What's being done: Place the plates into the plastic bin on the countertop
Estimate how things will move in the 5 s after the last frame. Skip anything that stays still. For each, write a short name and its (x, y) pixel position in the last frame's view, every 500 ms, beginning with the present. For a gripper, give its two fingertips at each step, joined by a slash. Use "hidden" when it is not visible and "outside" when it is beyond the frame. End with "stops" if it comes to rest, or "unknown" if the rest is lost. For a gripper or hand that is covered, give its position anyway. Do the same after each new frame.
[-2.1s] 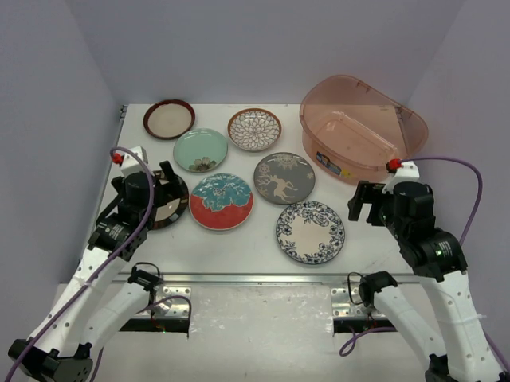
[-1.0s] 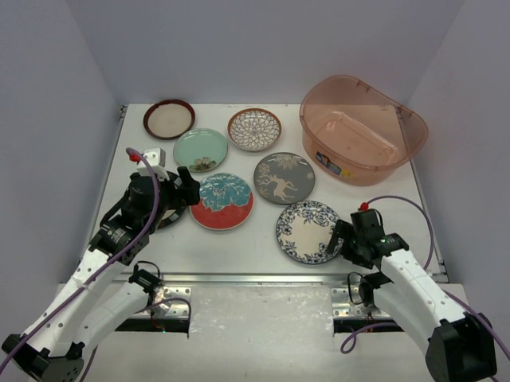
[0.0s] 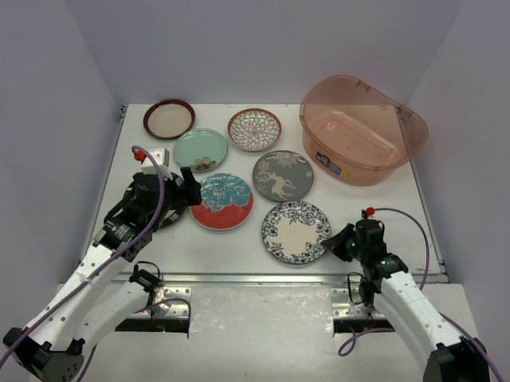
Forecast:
blue floral white plate: (296, 232) (292, 234) (291, 222) (297, 197) (325, 150) (357, 121) (347, 128) (342, 136) stops
left gripper: (185, 168)/(200, 201) (181, 168)/(197, 201) (177, 168)/(195, 201) (172, 169)/(192, 202) (169, 169)/(190, 202) (169, 169)/(190, 202) (169, 169)/(190, 202) (172, 165)/(191, 198) (158, 155)/(183, 188) (131, 138)/(166, 170) (112, 127)/(153, 161)
right gripper: (320, 243)/(324, 246) (317, 241)/(320, 245) (318, 228)/(320, 231) (324, 204)/(327, 208) (350, 162)/(352, 166) (376, 134)/(377, 138) (364, 129)/(368, 140) (363, 102)/(375, 122) (316, 133)/(335, 150) (227, 210)/(250, 218) (170, 233)/(192, 239)

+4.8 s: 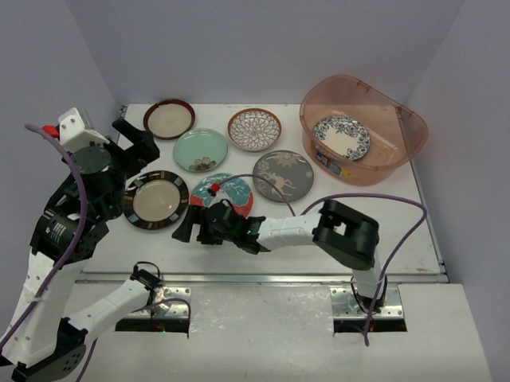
cream plate with dark striped rim: (156, 200) (155, 200) (155, 200) (149, 196) (161, 188) (169, 176) (175, 152) (288, 109) (355, 103) (357, 120) (352, 122)
left gripper: (116, 122)/(156, 154) (104, 139)/(147, 175) (120, 144)/(156, 180) (128, 146)/(162, 181) (126, 152)/(160, 186) (134, 156)/(165, 190) (144, 166)/(171, 198) (149, 170)/(175, 201) (151, 171)/(177, 202) stops
right gripper: (174, 236)/(200, 242) (162, 225)/(175, 234) (162, 217)/(166, 223) (165, 212)/(168, 218) (178, 198)/(182, 202) (185, 185)/(187, 189) (194, 164)/(197, 167) (296, 129)/(298, 133) (358, 124)/(360, 128) (360, 134)/(362, 139) (354, 133)/(357, 138)

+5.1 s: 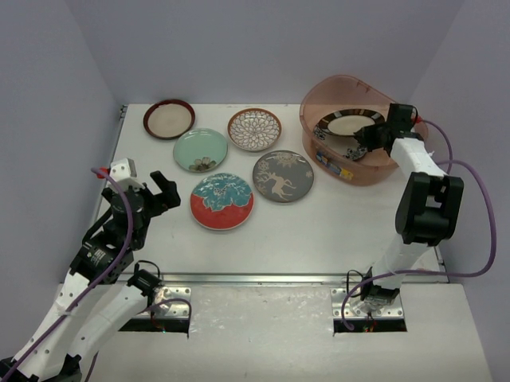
cream plate with dark striped rim: (351, 123) (345, 135) (342, 133) stops
red and teal plate: (222, 201) (222, 201) (222, 201) (222, 201) (222, 201) (222, 201) (220, 201) (216, 200) (211, 203) (222, 182) (293, 130)
left gripper: (154, 173)/(179, 204) (155, 173)/(180, 204) (159, 172)/(183, 204) (169, 170)/(189, 203) (167, 170)/(188, 203) (167, 167)/(186, 200) (161, 168)/(182, 200) (153, 170)/(178, 202) (149, 173)/(175, 204) stops
right gripper: (354, 133)/(356, 138) (349, 131)/(357, 147) (345, 117)/(356, 148) (343, 115)/(354, 145) (329, 124)/(343, 148) (272, 187)/(291, 198) (242, 219)/(258, 226) (236, 212)/(241, 216) (233, 211)/(237, 214) (244, 190)/(248, 194) (309, 146)/(313, 151)

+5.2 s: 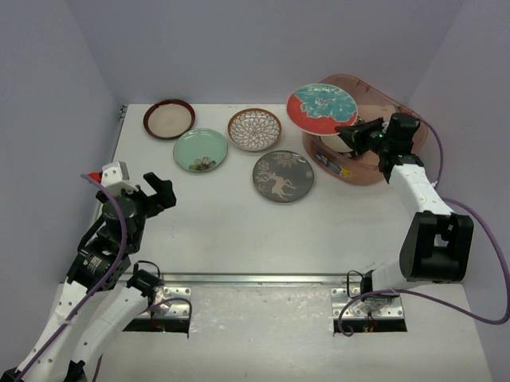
red and teal plate: (322, 109) (346, 117) (346, 123) (343, 127) (343, 133) stops
gray reindeer plate: (283, 176) (283, 176) (283, 176) (283, 176) (283, 176) (283, 176) (283, 176) (283, 176) (281, 176) (296, 155) (332, 118)
left gripper: (147, 174)/(175, 205) (147, 174)/(175, 205) (150, 172)/(176, 203) (151, 171)/(177, 202) (151, 171)/(177, 202) (168, 165)/(188, 198) (181, 164)/(197, 198) (186, 164)/(200, 198) (184, 164)/(200, 198) (181, 164)/(198, 198) (177, 165)/(196, 199)
right gripper: (335, 128)/(339, 134) (355, 133)/(358, 138) (355, 131)/(359, 141) (352, 126)/(359, 141) (351, 119)/(359, 139) (302, 111)/(324, 122) (297, 169)/(318, 181) (296, 190)/(309, 203) (292, 190)/(299, 198) (308, 173)/(312, 178) (341, 139)/(344, 144)

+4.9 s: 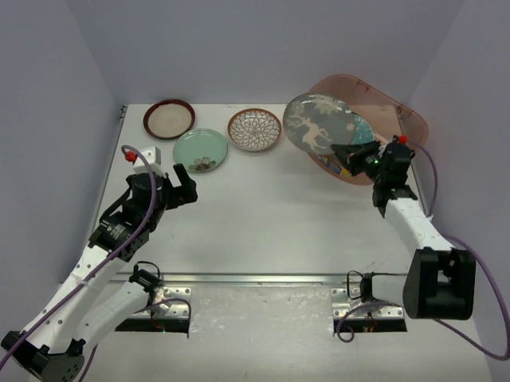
gray reindeer plate: (320, 123) (350, 119) (348, 120) (345, 119) (343, 120) (343, 123) stops
left gripper: (178, 165)/(196, 199) (177, 166)/(196, 200) (176, 166)/(196, 200) (177, 166)/(196, 200) (177, 165)/(197, 199) (179, 164)/(198, 198) (180, 160)/(199, 194) (175, 142)/(183, 172) (173, 145)/(160, 169) (185, 160)/(177, 170) (186, 170)/(182, 174)
right gripper: (331, 146)/(334, 151) (358, 132)/(360, 137) (356, 130)/(358, 135) (354, 129)/(357, 134) (352, 129)/(357, 136) (349, 124)/(358, 139) (344, 114)/(358, 136) (313, 122)/(336, 137) (280, 202)/(306, 209) (280, 204)/(303, 209) (277, 201)/(300, 207)

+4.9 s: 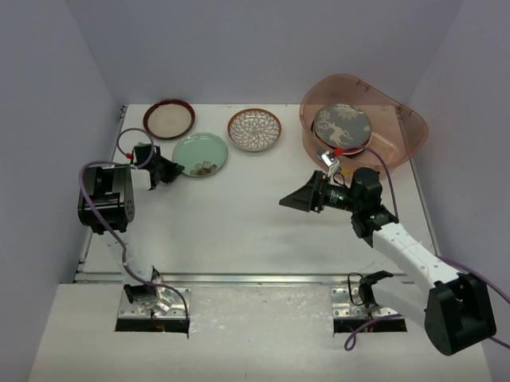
mint green flower plate: (200, 154) (220, 180) (240, 185) (259, 172) (328, 126) (348, 120) (344, 123) (341, 126) stops
left gripper: (184, 167)/(180, 171) (199, 188)/(196, 192) (194, 180)/(203, 188) (170, 146)/(203, 161) (169, 155)/(199, 176) (172, 162)/(199, 184) (173, 162)/(199, 185) (172, 162)/(198, 185) (157, 154)/(182, 178) (146, 140)/(174, 166) (155, 141)/(181, 166)
right gripper: (279, 203)/(303, 208) (264, 188)/(282, 195) (264, 179)/(277, 185) (278, 175)/(285, 178) (338, 136)/(341, 141) (353, 126)/(359, 134) (346, 118)/(363, 138) (342, 124)/(365, 142) (301, 125)/(322, 135) (264, 175)/(287, 189) (255, 181)/(275, 196)

